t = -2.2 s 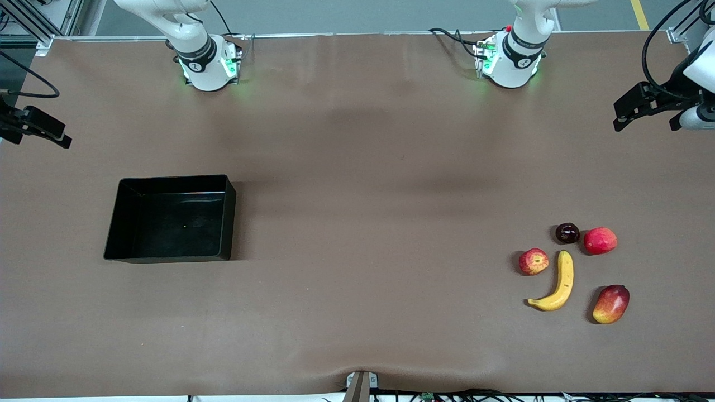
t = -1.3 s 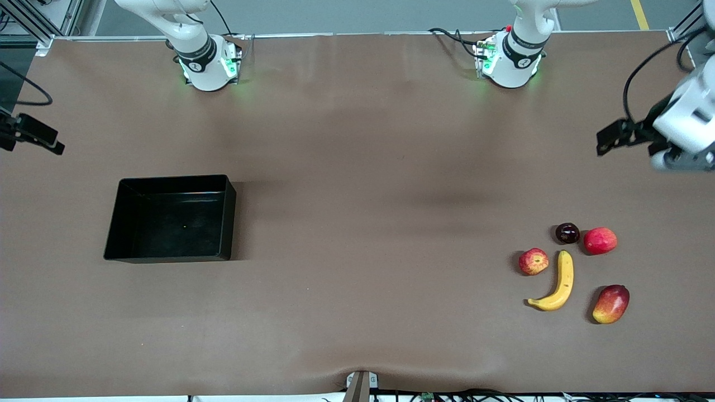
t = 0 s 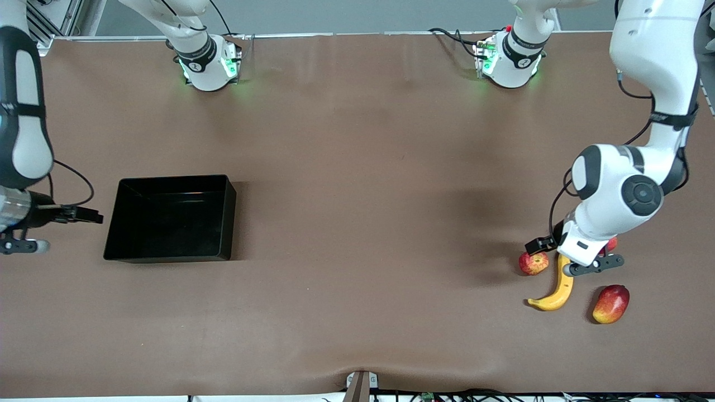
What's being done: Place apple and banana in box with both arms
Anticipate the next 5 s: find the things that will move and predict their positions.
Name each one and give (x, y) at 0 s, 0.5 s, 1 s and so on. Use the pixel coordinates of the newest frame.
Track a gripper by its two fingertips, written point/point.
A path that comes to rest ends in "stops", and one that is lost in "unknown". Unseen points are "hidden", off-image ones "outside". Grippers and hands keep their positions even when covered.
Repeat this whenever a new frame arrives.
black box: (171, 219) (171, 218) (172, 217) (172, 215) (185, 216) (233, 220) (314, 222) (377, 220) (387, 220) stops
red-yellow apple: (534, 261) (535, 263) (536, 265) (536, 267) (539, 263) (538, 258) (534, 252) (511, 241) (446, 222) hidden hidden
robot's left gripper: (530, 253)/(560, 246) (521, 263)/(549, 256) (525, 267)/(545, 262) (528, 270)/(548, 266) (530, 267)/(551, 263) (530, 259)/(553, 254) (525, 254)/(548, 250) (503, 243)/(527, 238) (433, 220)/(456, 214) (406, 218)/(428, 214) (401, 215)/(422, 212)
robot's right gripper: (67, 219)/(99, 220) (98, 220)/(124, 218) (109, 220)/(123, 218) (117, 220)/(119, 219) (115, 219)/(116, 218) (173, 226)/(175, 225) (253, 222)/(255, 222) (323, 215)/(324, 215) (327, 218)/(337, 218) (287, 230)/(319, 234) (211, 229)/(246, 237)

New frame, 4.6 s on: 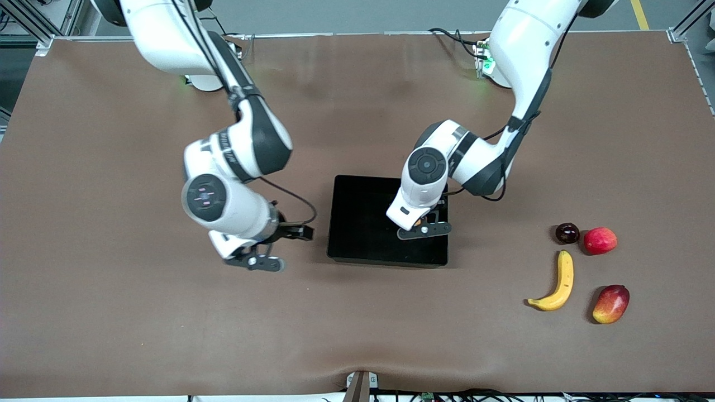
yellow banana: (557, 284) (557, 284) (557, 284) (557, 284) (557, 284) (557, 284) (557, 284) (559, 287) (539, 286) (487, 272) (432, 253)
robot's left gripper: (403, 217)/(425, 214) (399, 214)/(420, 211) (395, 218)/(427, 215) (464, 242)/(499, 235) (535, 261)/(571, 261) (560, 277)/(593, 284) (556, 276)/(575, 280) (562, 280)/(574, 283) (543, 279)/(556, 282) (484, 262)/(498, 262) (429, 239)/(442, 237)
robot's right gripper: (272, 233)/(306, 237) (183, 224)/(218, 234) (89, 201)/(128, 209) (27, 163)/(71, 169) outside/(40, 141) outside/(41, 142) (8, 143)/(54, 144) (10, 139)/(55, 140) (4, 136)/(49, 138) stops

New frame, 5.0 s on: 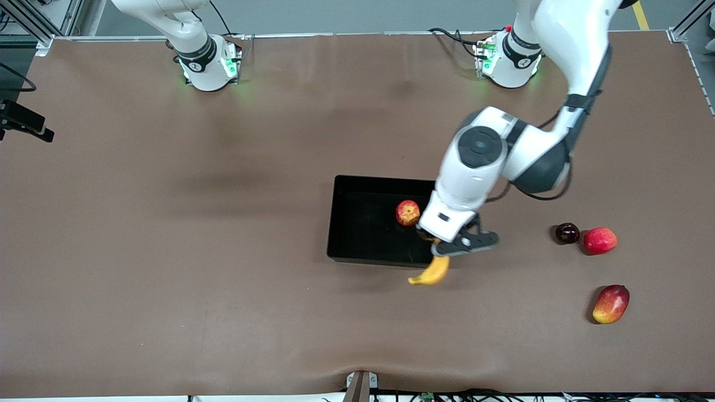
yellow banana: (433, 254) (400, 238) (384, 231) (368, 224) stops
robot's left gripper: (431, 241)/(444, 238) (397, 226)/(408, 223) (376, 216)/(388, 214) (367, 214)/(378, 212) (366, 219)/(379, 217) (386, 241)/(418, 233) (468, 241)/(507, 232) (536, 226)/(580, 219) (569, 175)/(619, 170) (590, 154)/(639, 152) (587, 141)/(636, 140)

